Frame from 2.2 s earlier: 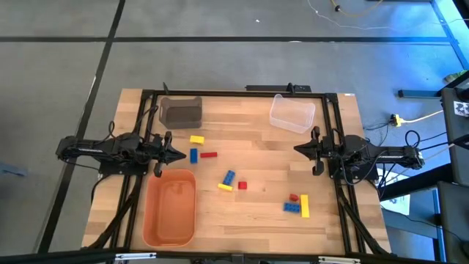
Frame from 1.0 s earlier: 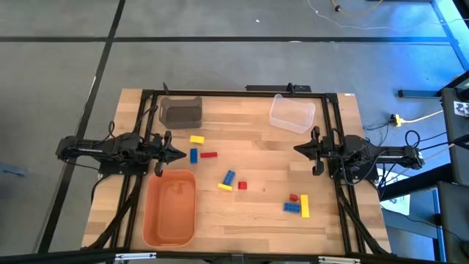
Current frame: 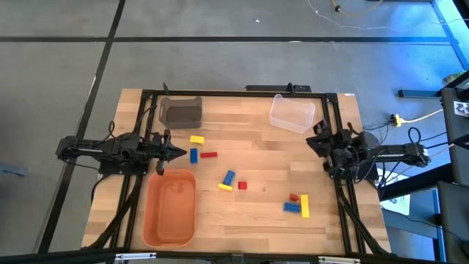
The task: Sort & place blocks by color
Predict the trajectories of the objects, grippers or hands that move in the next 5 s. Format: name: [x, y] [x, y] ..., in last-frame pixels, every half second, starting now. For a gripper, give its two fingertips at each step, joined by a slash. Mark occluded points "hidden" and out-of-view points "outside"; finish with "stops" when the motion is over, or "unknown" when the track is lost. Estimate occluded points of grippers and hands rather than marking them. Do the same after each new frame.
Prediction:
small red brick: [294, 197] [294, 197] [294, 197] hidden hidden hidden hidden hidden [293, 117] hidden hidden
robot's right gripper: [306, 143]/[305, 140] [293, 165]/[288, 151] [299, 198]/[301, 185] [294, 200]/[297, 187] [294, 201]/[297, 188] [293, 201]/[296, 190] [295, 192]/[295, 189] [284, 166]/[286, 163] [290, 115]/[293, 113] [288, 103]/[290, 102] [283, 115]/[286, 114]

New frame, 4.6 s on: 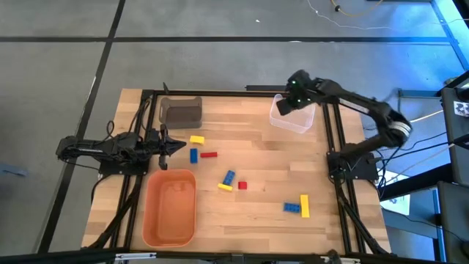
robot's right gripper: [286, 106]/[288, 105] [283, 116]/[286, 115] [282, 117]/[286, 115] [281, 118]/[285, 116] [280, 117]/[284, 115] [279, 118]/[287, 113] [284, 112]/[296, 102] [276, 129]/[281, 118] [282, 151]/[278, 135] stops

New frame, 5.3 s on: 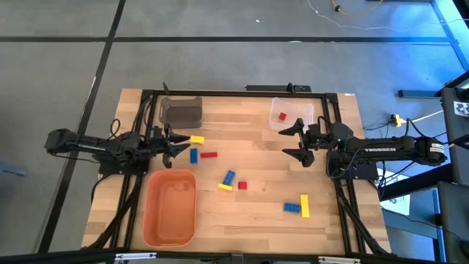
long red brick: [209, 155] [209, 155] [209, 155] [209, 155] hidden hidden hidden hidden hidden [233, 150] [232, 146]
robot's left gripper: [191, 138]/[191, 144] [206, 139]/[209, 145] [215, 147]/[218, 153] [215, 152]/[217, 158] [215, 154]/[217, 161] [206, 157]/[207, 164] [205, 156]/[206, 164] [204, 154]/[205, 162] [205, 154]/[205, 156] [238, 150]/[238, 152] [236, 143]/[236, 145]
robot's right gripper: [282, 150]/[279, 133] [282, 150]/[278, 134] [281, 150]/[278, 134] [281, 151]/[278, 134] [281, 151]/[278, 134] [279, 148]/[278, 132] [279, 148]/[278, 132] [279, 148]/[278, 132] [279, 148]/[278, 132] [278, 149]/[277, 133] [264, 151]/[265, 136]

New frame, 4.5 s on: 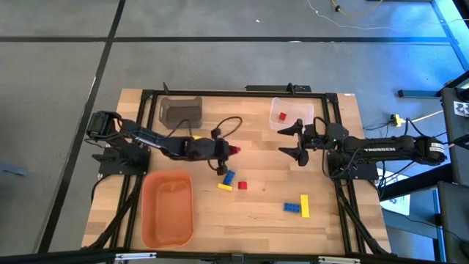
long red brick: [233, 150] [232, 146] [232, 147] [232, 148] [236, 150] [239, 152] [242, 151] [254, 140] [271, 124] [288, 107] [291, 108]
robot's left gripper: [238, 150]/[238, 152] [236, 143]/[236, 145] [236, 146]/[236, 148] [236, 146]/[236, 148] [241, 148]/[241, 150] [242, 148]/[242, 150] [241, 148]/[242, 155] [220, 139]/[220, 148] [207, 136]/[208, 145] stops
robot's right gripper: [278, 149]/[277, 133] [264, 151]/[265, 136] [243, 154]/[242, 144] [234, 161]/[232, 151] [234, 162]/[231, 152] [232, 160]/[231, 156] [234, 158]/[233, 156] [258, 142]/[258, 139] [272, 136]/[272, 134] [284, 111]/[287, 109] [292, 115]/[294, 114]

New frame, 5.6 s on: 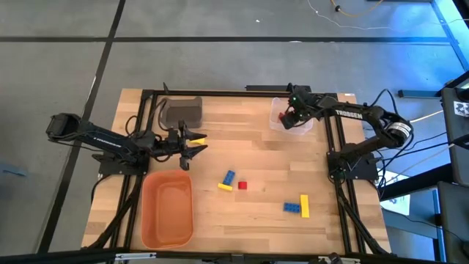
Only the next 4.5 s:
robot's right gripper: [290, 117]/[294, 115] [272, 127]/[274, 123] [277, 142]/[276, 135] [276, 139]/[276, 132] [274, 144]/[273, 132] [260, 166]/[257, 151] [248, 182]/[245, 167] [246, 190]/[244, 175] [242, 193]/[242, 178] [241, 193]/[242, 178]

